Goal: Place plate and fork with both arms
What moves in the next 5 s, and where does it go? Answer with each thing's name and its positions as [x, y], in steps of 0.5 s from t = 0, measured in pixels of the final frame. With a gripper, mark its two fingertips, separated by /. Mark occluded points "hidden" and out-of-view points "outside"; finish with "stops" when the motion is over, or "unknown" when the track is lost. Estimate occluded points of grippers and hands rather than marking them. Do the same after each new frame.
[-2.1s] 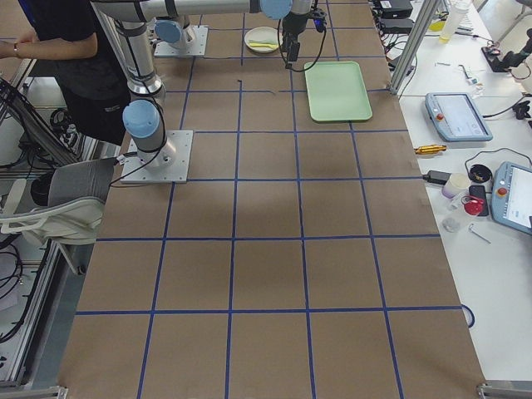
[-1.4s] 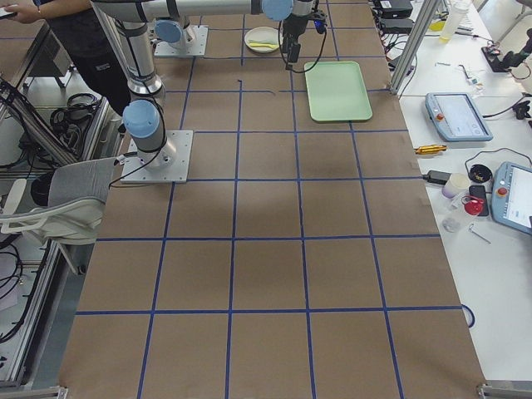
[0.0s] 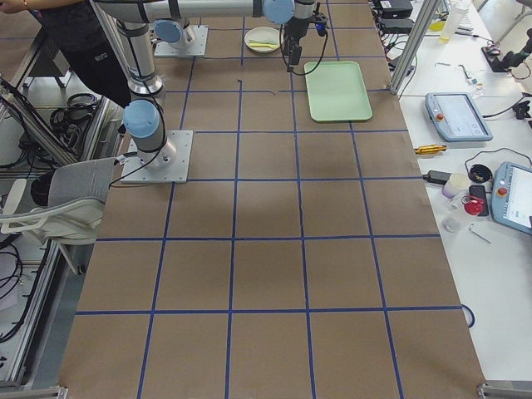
white round plate: [263, 39] [263, 39] [263, 39] [263, 39] [264, 39] [264, 38] [276, 41] [297, 48] [319, 55] [328, 66] [332, 78]
yellow plastic fork: [263, 44] [263, 44] [263, 44] [263, 44] [264, 44] [264, 44] [275, 47] [297, 54] [318, 62] [327, 73] [331, 85]
pale green spoon: [261, 41] [261, 41] [261, 41] [262, 41] [262, 40] [263, 40] [275, 43] [296, 50] [317, 57] [325, 68] [329, 80]
left gripper: outside outside outside outside outside [267, 30]/[267, 27] [277, 32]/[277, 29] [295, 38]/[295, 35] [314, 45]/[314, 41] [323, 55]/[323, 52] [327, 67]/[327, 63]

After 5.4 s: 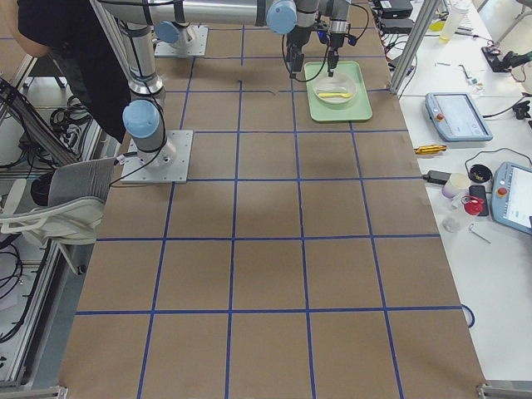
yellow plastic fork: [334, 95] [334, 95] [334, 95] [334, 95] [334, 95] [334, 95] [334, 95] [334, 95] [334, 95] [339, 91] [345, 85]
left gripper: [331, 76]/[331, 72] outside outside outside [293, 21]/[293, 17] [292, 24]/[292, 20] stops
right gripper: [293, 79]/[293, 75] [311, 83]/[311, 79] [329, 87]/[329, 83] [337, 89]/[337, 85] [339, 92]/[339, 87] [336, 95]/[336, 91] [335, 97]/[335, 93] [334, 99]/[334, 94] [333, 99]/[333, 96] [336, 94]/[336, 92] [340, 88]/[340, 85]

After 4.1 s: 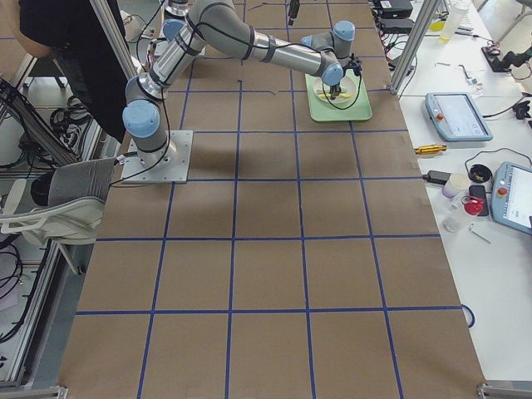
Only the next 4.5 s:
yellow plastic fork: [334, 95] [340, 89] [346, 85] [347, 102] [344, 111] [342, 117] stops
right gripper: [333, 99]/[333, 96] [337, 92]/[337, 90] [341, 88]/[341, 85] [344, 105]/[344, 102] [343, 109]/[343, 105] [336, 107]/[336, 102] [313, 91]/[313, 87] [293, 77]/[293, 73] [291, 75]/[291, 71] [289, 73]/[289, 69]

